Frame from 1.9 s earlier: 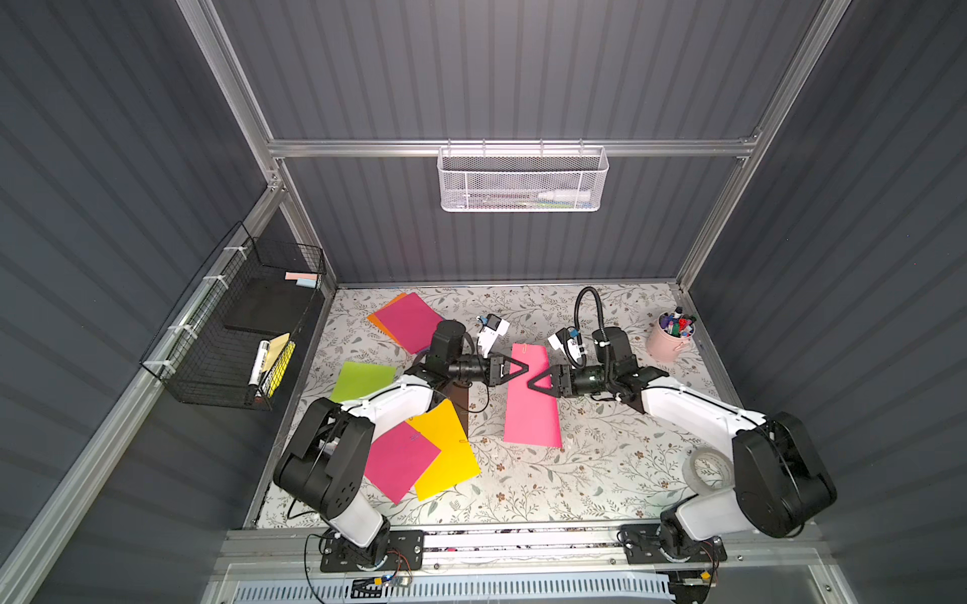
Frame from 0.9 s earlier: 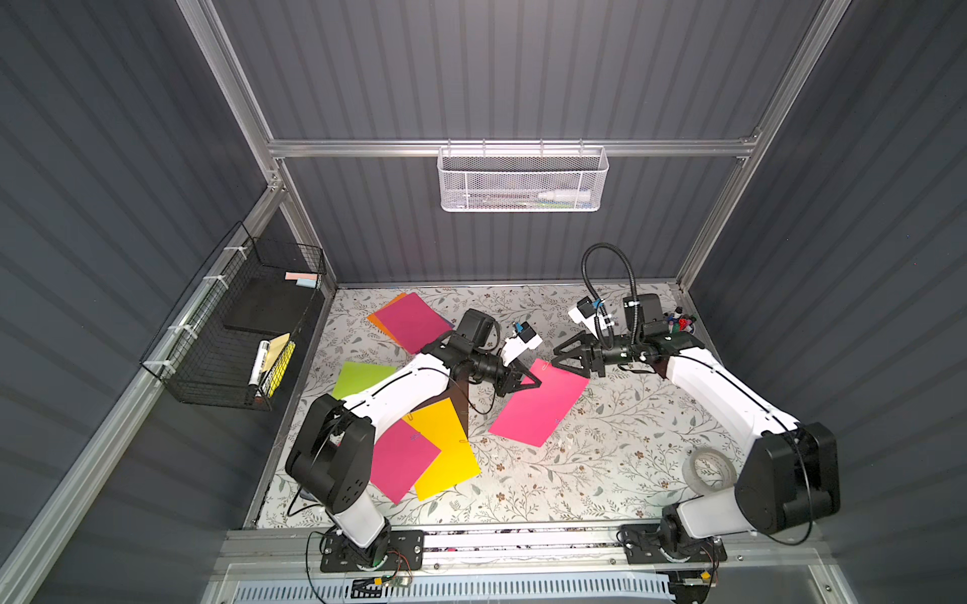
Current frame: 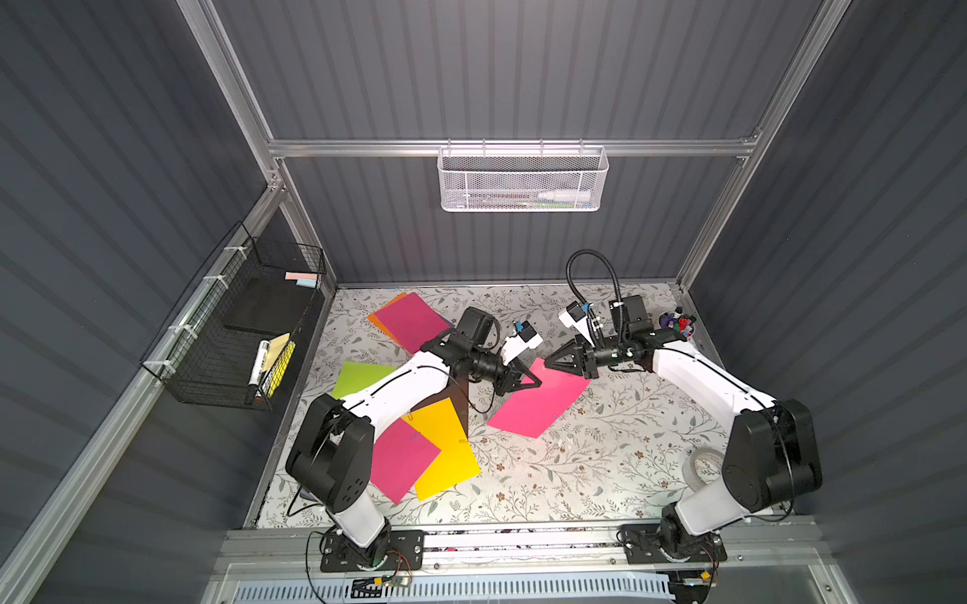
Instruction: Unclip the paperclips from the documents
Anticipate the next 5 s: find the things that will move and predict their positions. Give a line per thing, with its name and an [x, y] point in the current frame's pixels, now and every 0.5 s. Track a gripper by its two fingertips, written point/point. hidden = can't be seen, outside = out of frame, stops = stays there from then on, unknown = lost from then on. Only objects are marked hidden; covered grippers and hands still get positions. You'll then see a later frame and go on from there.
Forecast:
pink paper sheet: [539, 397] [539, 397] [539, 398] [534, 404] [532, 387] [532, 359] [537, 354] [539, 351] [537, 350] [533, 349] [516, 342]
robot's left gripper: [540, 383]/[540, 383] [540, 382]/[540, 383] [541, 383]/[541, 383] [537, 386]/[537, 386] [530, 368]/[530, 368] [526, 341]/[526, 341] [529, 334]/[529, 335] [529, 334]/[529, 334] [524, 331]/[524, 331] [521, 329]/[521, 330] [511, 327]/[512, 327]
robot's right gripper: [545, 365]/[545, 363] [546, 364]/[546, 363] [551, 360]/[551, 359] [568, 358]/[568, 358] [575, 384]/[585, 386] [570, 377]/[578, 373] [567, 365]/[570, 355] [561, 365]/[561, 358] stops

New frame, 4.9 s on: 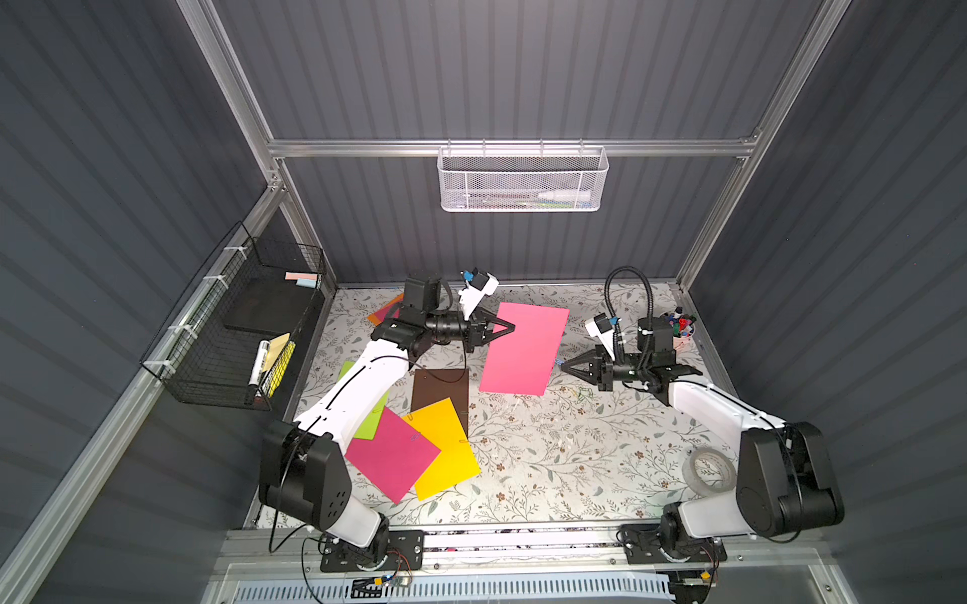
pink paper sheet: [524, 349] [483, 316] [425, 313] [416, 323] stops
brown paper sheet: [440, 403] [440, 403] [440, 403] [440, 403] [443, 402] [453, 400] [462, 398] [493, 390] [503, 388] stops
robot's left gripper: [514, 329]/[514, 329] [472, 297]/[472, 297] [412, 295]/[412, 295] [380, 304]/[387, 301] [370, 332]/[399, 318] [431, 372]/[455, 365] [450, 381]/[472, 376] [513, 370]/[531, 364] [494, 346]/[517, 339] [471, 367]/[489, 365] [484, 394]/[502, 393]
robot's right gripper: [562, 367]/[562, 367] [568, 381]/[568, 382] [573, 388]/[583, 391] [576, 388]/[591, 391] [569, 386]/[585, 388] [565, 382]/[581, 383] [565, 377]/[580, 378] [560, 377]/[575, 378] [538, 391]/[556, 397] [527, 382]/[547, 389] [517, 363]/[535, 370]

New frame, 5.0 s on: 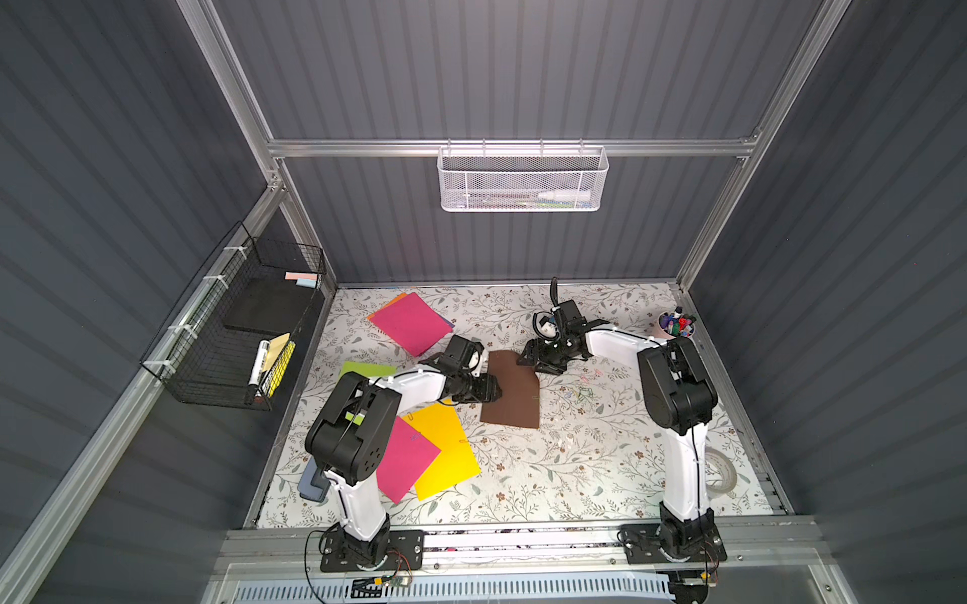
brown paper sheet: [511, 388] [517, 396] [518, 397] [517, 396] [515, 394] [516, 388] [520, 378] [519, 369] [515, 371] stops
robot's left gripper: [484, 394]/[502, 393] [486, 401]/[506, 400] [491, 384]/[508, 384] [491, 386]/[505, 386] [494, 385]/[507, 385] [495, 385]/[508, 385] [473, 365]/[493, 363] [488, 361]/[507, 361] [500, 351]/[508, 351] stops
robot's right gripper: [517, 363]/[535, 370] [524, 363]/[543, 366] [531, 375]/[551, 378] [523, 383]/[543, 387] [511, 380]/[529, 385] [511, 382]/[519, 385] [520, 370]/[523, 372] [525, 349]/[527, 351] [517, 360]/[519, 362] [512, 367]/[517, 369] [547, 359]/[557, 357]

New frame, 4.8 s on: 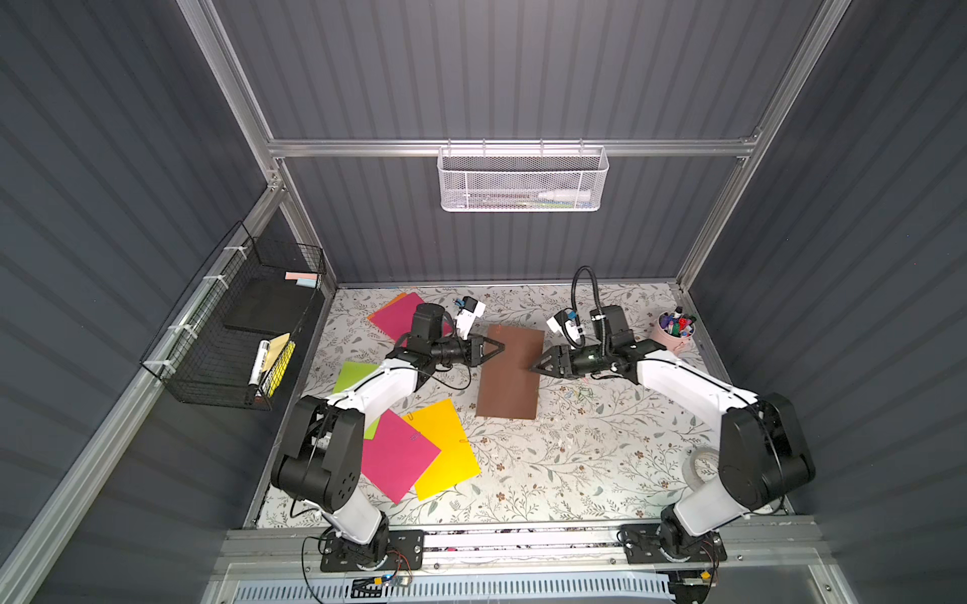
brown paper sheet: [511, 371] [514, 379] [519, 382] stops
robot's left gripper: [503, 347]/[503, 347] [522, 367]/[522, 367] [530, 365]/[531, 365] stops
robot's right gripper: [529, 368]/[539, 370] [545, 348]/[550, 341] [537, 346]/[536, 339] [534, 347]/[533, 343] [533, 345]/[533, 345] [535, 345]/[535, 345] [537, 346]/[537, 345] [547, 337]/[547, 334] [534, 352]/[534, 349] stops

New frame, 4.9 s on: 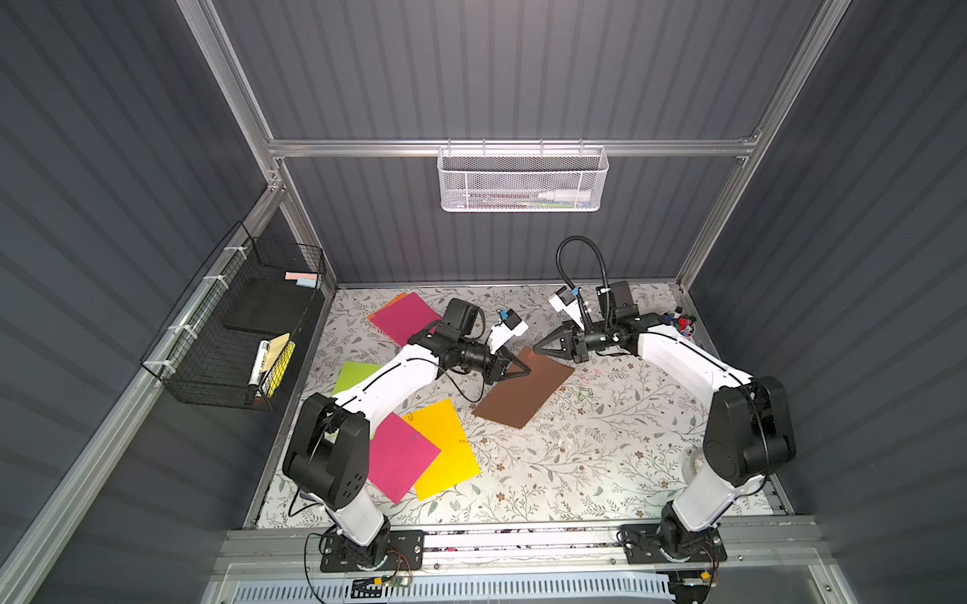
brown paper sheet: [523, 387] [523, 385] [522, 387] [519, 372] [517, 353] [520, 352] [520, 350] [521, 350] [520, 349] [510, 340] [499, 336]
robot's left gripper: [529, 371]/[529, 371] [530, 369]/[530, 369] [527, 374]/[527, 374] [523, 356]/[524, 357] [515, 340]/[515, 340] [516, 335]/[516, 335] [516, 336]/[516, 336] [514, 335]/[514, 335] [510, 334]/[510, 335] [507, 323]/[507, 323] [500, 316]/[500, 316]
robot's right gripper: [535, 349]/[535, 349] [538, 345]/[538, 345] [550, 337]/[551, 337] [574, 377]/[575, 377] [568, 370]/[575, 370] [551, 379]/[552, 370] [541, 374]/[542, 367] [541, 374]/[541, 373] [547, 372]/[547, 371] [549, 377]/[549, 376] [561, 380]/[562, 380]

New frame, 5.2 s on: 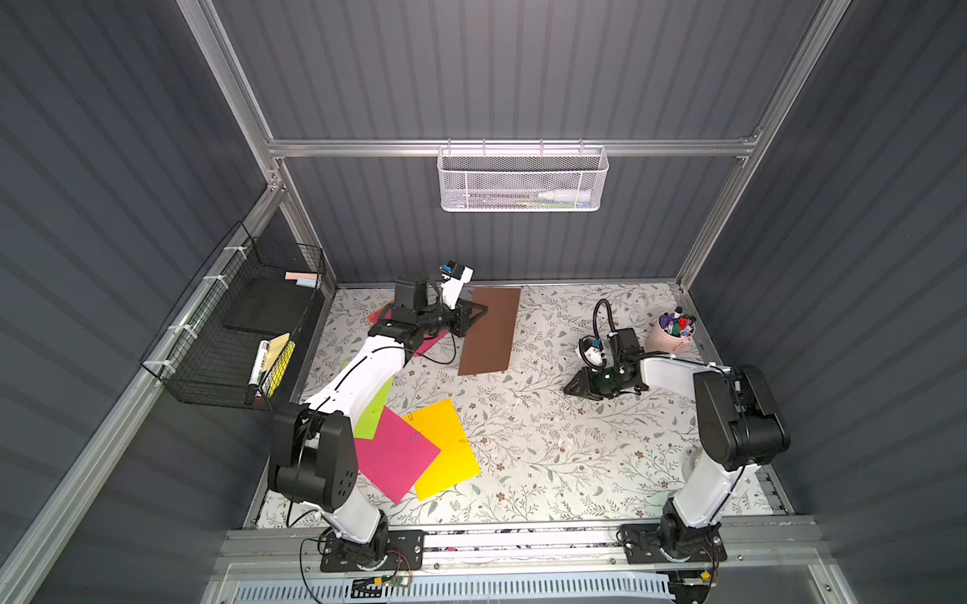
brown paper sheet: [489, 331] [440, 331] [411, 335] stops
yellow paper sheet: [438, 448] [438, 448] [438, 448] [438, 448] [439, 448] [449, 439] [491, 411] [492, 410] stops
robot's left gripper: [484, 309]/[484, 309] [418, 301]/[418, 301] [364, 321]/[387, 309] [422, 338]/[450, 329] [453, 418]/[480, 409] [460, 419]/[484, 410] [502, 393]/[527, 385] [482, 382]/[504, 374] [457, 403]/[475, 397] [462, 403]/[477, 399] [472, 402]/[485, 399]
robot's right gripper: [565, 392]/[570, 393] [571, 390]/[584, 391] [567, 390]/[581, 391] [559, 382]/[573, 382] [556, 379]/[569, 379] [557, 381]/[571, 380] [557, 381]/[570, 381] [527, 379]/[542, 381] [506, 386]/[521, 388] [504, 393]/[519, 394] [497, 392]/[512, 393]

